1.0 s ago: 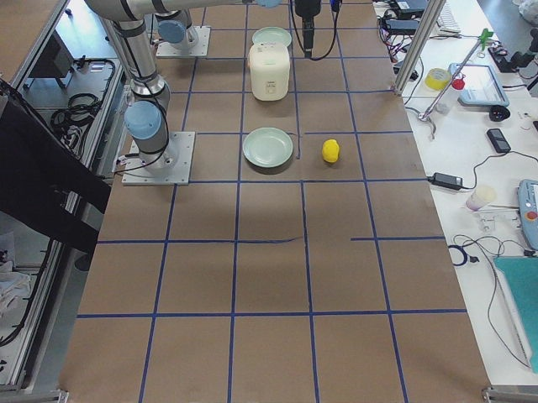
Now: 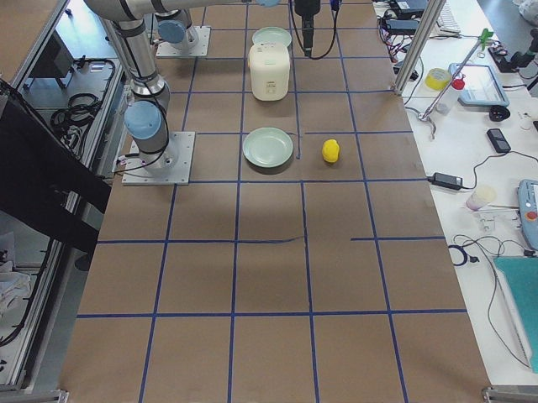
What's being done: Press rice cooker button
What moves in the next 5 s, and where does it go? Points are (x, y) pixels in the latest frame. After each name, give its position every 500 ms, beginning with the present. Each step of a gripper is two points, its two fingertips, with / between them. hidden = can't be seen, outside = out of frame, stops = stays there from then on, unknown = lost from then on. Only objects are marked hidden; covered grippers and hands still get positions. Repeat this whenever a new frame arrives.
white rice cooker lid: (269, 55) (269, 55) (269, 55) (269, 55) (269, 55) (269, 55) (269, 55) (269, 54) (269, 46) (269, 37) (269, 32)
black robot gripper: (307, 57)/(308, 57) (303, 56)/(304, 56) (293, 53)/(295, 53) (285, 53)/(286, 53) (278, 56)/(279, 56) (275, 59)/(277, 59) (273, 62)/(274, 62) (272, 63)/(273, 63) (278, 58)/(280, 58) (284, 52)/(286, 52) (291, 51)/(293, 51)

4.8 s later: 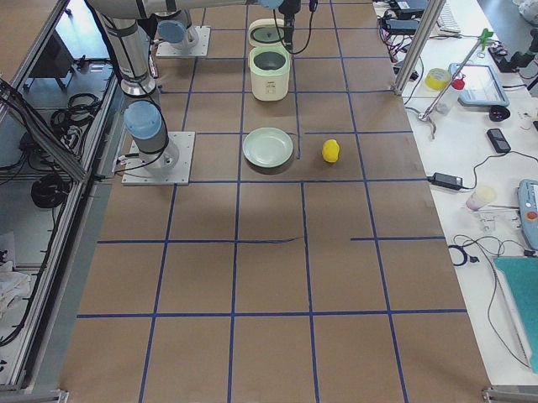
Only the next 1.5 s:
black robot gripper: (288, 50)/(289, 50) (296, 53)/(297, 53) (304, 56)/(305, 56) (309, 59)/(311, 59)

